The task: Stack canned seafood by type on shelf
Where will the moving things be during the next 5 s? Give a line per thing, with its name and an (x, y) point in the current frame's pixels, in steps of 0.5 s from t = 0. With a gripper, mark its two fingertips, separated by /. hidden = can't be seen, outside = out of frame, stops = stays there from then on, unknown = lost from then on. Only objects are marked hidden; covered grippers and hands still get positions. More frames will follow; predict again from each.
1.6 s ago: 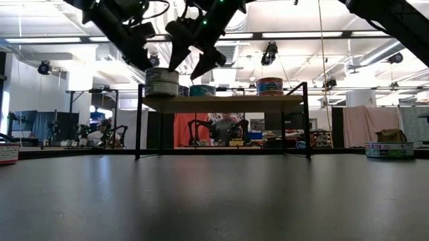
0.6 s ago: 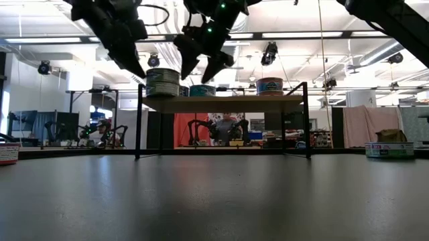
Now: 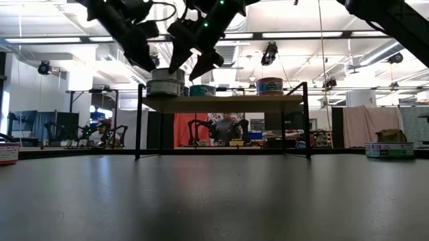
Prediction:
left gripper: (153, 72)/(156, 72) (150, 75)/(152, 74) (147, 77)/(149, 76) (145, 78)/(147, 76) (144, 79)/(146, 77) (145, 78)/(147, 76) (147, 77)/(149, 76) (147, 83)/(149, 84) (147, 86)/(148, 88) (145, 78)/(147, 76) (151, 86)/(153, 84)
right gripper: (170, 74)/(190, 80) (174, 76)/(193, 81) (178, 79)/(195, 81) (182, 81)/(198, 82) (190, 86)/(203, 86) (188, 84)/(201, 85) (179, 79)/(194, 82) (178, 80)/(194, 83) (178, 80)/(193, 84) (179, 81)/(194, 84) (174, 80)/(190, 86)

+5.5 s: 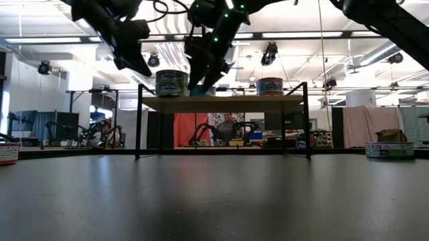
grey-green tuna can: (172, 78) (172, 78) (172, 78) (172, 78) (172, 78) (185, 77) (216, 79) (234, 86) (236, 90) stops
grey-green tuna can: (172, 90) (172, 90) (172, 90) (172, 90) (172, 90) (185, 90) (216, 92) (234, 98) hidden hidden hidden
left gripper: (149, 77)/(152, 74) (141, 70)/(144, 68) (133, 64)/(136, 61) (125, 61)/(128, 59) (120, 63)/(123, 61) (119, 63)/(121, 61) (118, 64)/(121, 61) (113, 62)/(116, 60) (112, 57)/(115, 54) (113, 54)/(116, 52) (111, 44)/(114, 42)
right gripper: (190, 90)/(203, 92) (181, 81)/(190, 83) (172, 73)/(178, 73) (166, 69)/(170, 69) (166, 72)/(169, 72) (180, 72)/(184, 72) (211, 74)/(215, 74) (229, 83)/(233, 83) (231, 87)/(235, 87) (231, 76)/(234, 76) (229, 46)/(233, 46)

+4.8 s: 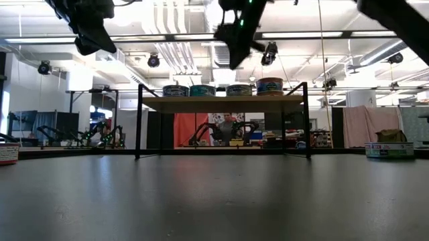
blue and pink salmon can: hidden hidden hidden hidden (428, 150) (320, 151) (179, 155) (165, 155) stops
left gripper: (114, 53)/(117, 50) (107, 31)/(111, 29) (125, 19)/(127, 17) (119, 21)/(122, 19) (113, 22)/(116, 20) (107, 20)/(109, 17) (111, 31)/(114, 28) (99, 31)/(103, 28) (100, 42)/(103, 38) (108, 71)/(111, 67) (115, 118)/(118, 115)
right gripper: (231, 69)/(234, 69) (227, 13)/(231, 13) (359, 57)/(363, 56) (390, 93)/(392, 92) (420, 130)/(422, 129) (332, 141)/(337, 141) (198, 60)/(203, 60) (252, 94)/(257, 94) (266, 126)/(273, 125) (235, 141)/(253, 136) (199, 163)/(235, 149)

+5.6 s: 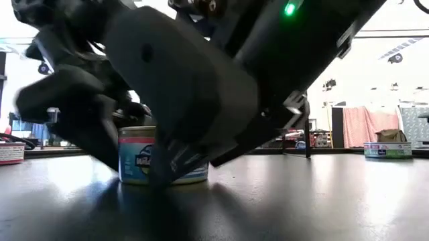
blue and pink salmon can: (164, 155) (168, 155) (170, 156) (174, 156) (177, 153) (180, 141) (183, 128) (202, 72) (239, 52) (259, 77) (263, 86)
left gripper: (123, 174)/(125, 171) (127, 170)/(129, 167) (131, 170)/(133, 168) (133, 171)/(135, 168) (136, 169)/(138, 166) (139, 159)/(141, 156) (142, 150)/(144, 147) (156, 100)/(158, 97) (165, 53)/(165, 60) (186, 62)/(178, 72) (226, 66)/(215, 71)
right gripper: (156, 189)/(214, 166) (141, 188)/(209, 172) (143, 189)/(211, 172) (147, 189)/(215, 173) (151, 184)/(219, 171) (157, 168)/(221, 153) (163, 152)/(222, 136) (189, 90)/(232, 82) (236, 62)/(259, 60) (261, 85)/(274, 80) (265, 94)/(277, 89)

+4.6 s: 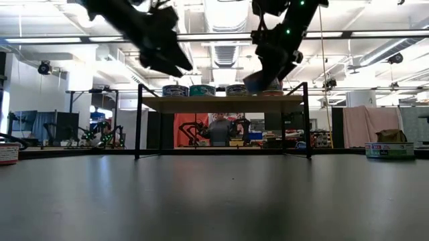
blue and pink salmon can: (261, 82) (263, 88) (259, 87) (255, 87) (254, 87) (254, 87) (257, 88) (265, 89) (273, 90) stops
left gripper: (192, 69)/(182, 77) (234, 65)/(223, 69) (243, 64)/(235, 68) (252, 76)/(248, 78) (252, 80)/(248, 82) (233, 44)/(230, 46) (220, 17)/(217, 20) outside outside outside outside
right gripper: (262, 90)/(275, 84) (266, 95)/(278, 90) (264, 93)/(275, 90) (260, 91)/(271, 89) (261, 69)/(269, 69) (254, 68)/(259, 69) (251, 74)/(255, 75) (259, 81)/(263, 81) (267, 84)/(271, 84) (266, 74)/(270, 74) (264, 52)/(268, 51)

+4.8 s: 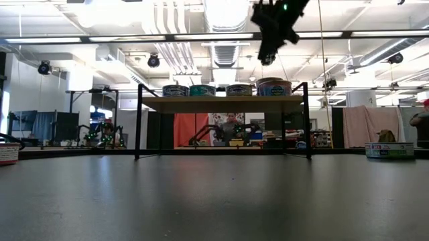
right gripper: (261, 64)/(265, 64) (269, 33)/(273, 33) outside outside outside outside (276, 69)/(281, 70) (354, 104)/(359, 104) (372, 119)/(378, 120) (376, 130)/(383, 132) (380, 141)/(387, 144)

